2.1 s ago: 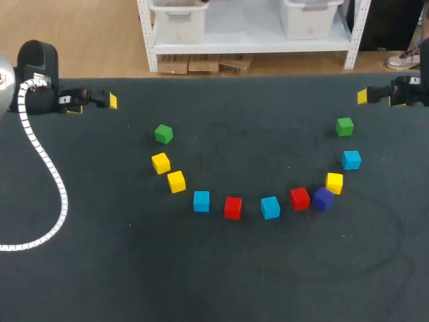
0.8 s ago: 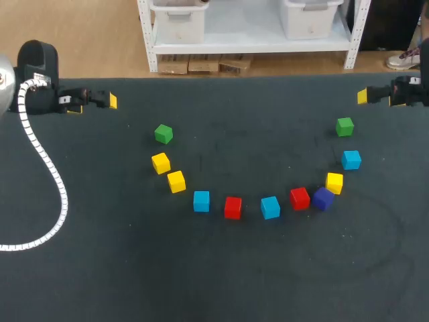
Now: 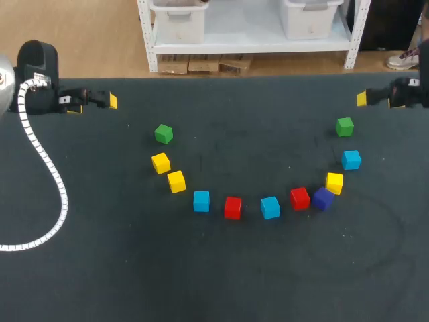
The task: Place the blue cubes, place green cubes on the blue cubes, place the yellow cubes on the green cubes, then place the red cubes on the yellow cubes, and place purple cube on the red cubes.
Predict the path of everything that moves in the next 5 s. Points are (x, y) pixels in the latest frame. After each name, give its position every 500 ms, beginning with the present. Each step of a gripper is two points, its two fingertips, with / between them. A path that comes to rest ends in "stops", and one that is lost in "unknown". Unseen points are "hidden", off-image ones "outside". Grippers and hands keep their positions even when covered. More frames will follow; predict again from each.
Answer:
blue cube: (351, 160) (351, 160) (351, 160) (351, 160) (351, 160) (352, 159) (344, 155) (321, 147) (301, 139) (287, 136) (276, 136)
robot's right gripper: (360, 103)/(390, 105) (352, 125)/(383, 123) (347, 144)/(382, 143) (337, 150)/(375, 149) (343, 156)/(367, 154) (346, 160)/(361, 159) (340, 156)/(352, 153) (322, 148)/(330, 141) (299, 143)/(301, 133) (286, 140)/(285, 130) (277, 139)/(275, 129)

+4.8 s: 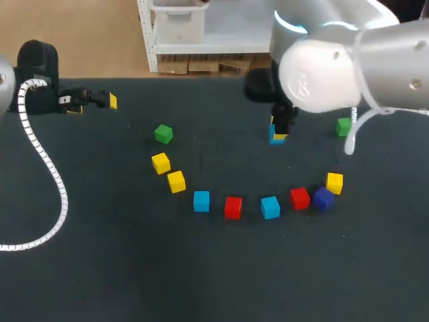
blue cube: (278, 134) (275, 138) (271, 143) (271, 145) (271, 145) (271, 145) (271, 145) (271, 145) (271, 145) hidden hidden
robot's right gripper: (278, 137)/(276, 128) (275, 141)/(274, 132) (273, 145)/(271, 137) (273, 148)/(271, 139) (273, 155)/(271, 131) (274, 147)/(273, 139) (274, 149)/(271, 135) (276, 148)/(273, 123) (281, 184)/(272, 156) (283, 230)/(271, 196) (280, 234)/(270, 196)

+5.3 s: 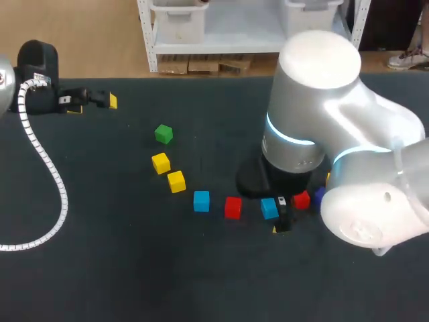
blue cube: (270, 207) (264, 192) (258, 177) (256, 165) (255, 157) (255, 149) stops
robot's right gripper: (278, 229)/(269, 197) (274, 216)/(271, 204) (262, 188)/(260, 176) (260, 168)/(259, 157) (257, 156)/(257, 146) (257, 153)/(257, 144) (256, 149)/(256, 141) (256, 150)/(256, 142) (256, 151)/(256, 142) (257, 155)/(257, 139) (260, 142)/(260, 117)

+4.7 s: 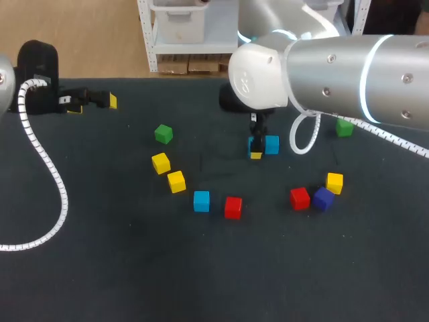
robot's left gripper: (80, 109)/(113, 105) (80, 109)/(113, 105) (80, 109)/(113, 105) (80, 109)/(113, 105) (80, 109)/(113, 105) (80, 109)/(113, 105) (80, 108)/(112, 104) (107, 109)/(137, 121) (144, 136)/(162, 160) (179, 176)/(179, 205) (200, 189)/(201, 219)
robot's right gripper: (256, 157)/(256, 134) (264, 130)/(266, 105) (285, 103)/(293, 79) (303, 85)/(318, 63) (322, 80)/(341, 59) (341, 78)/(364, 59) (344, 81)/(366, 62) stops

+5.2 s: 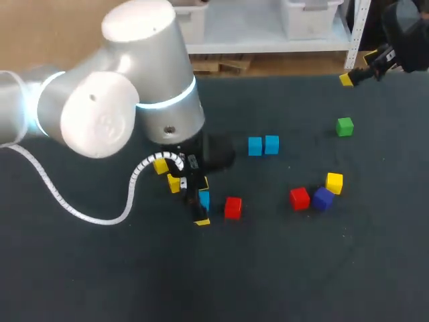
blue cube: (201, 201) (202, 202) (202, 202) (207, 188) (218, 161) (227, 150) (233, 149) (239, 149) stops
robot's left gripper: (204, 189)/(204, 221) (200, 189)/(200, 223) (202, 198)/(202, 210) (203, 173)/(203, 184) (217, 147)/(216, 157) (231, 140)/(230, 149) (234, 140)/(234, 149) (238, 142)/(239, 150) (239, 142)/(239, 151) (237, 134)/(239, 158) (228, 120)/(234, 145)

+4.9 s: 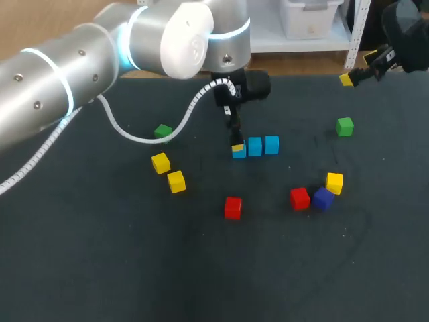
green cube: (164, 134) (164, 134) (164, 134) (164, 134) (164, 134) (164, 134) (172, 129) (199, 128) (225, 134) (241, 133) (245, 134)
robot's left gripper: (232, 123)/(237, 148) (207, 117)/(221, 141) (161, 116)/(182, 138) (149, 116)/(173, 136) (155, 119)/(176, 135) (156, 125)/(171, 135) (169, 123)/(176, 130) (205, 120)/(208, 129) (233, 128)/(232, 139) (249, 127)/(248, 137) (253, 128)/(252, 137)

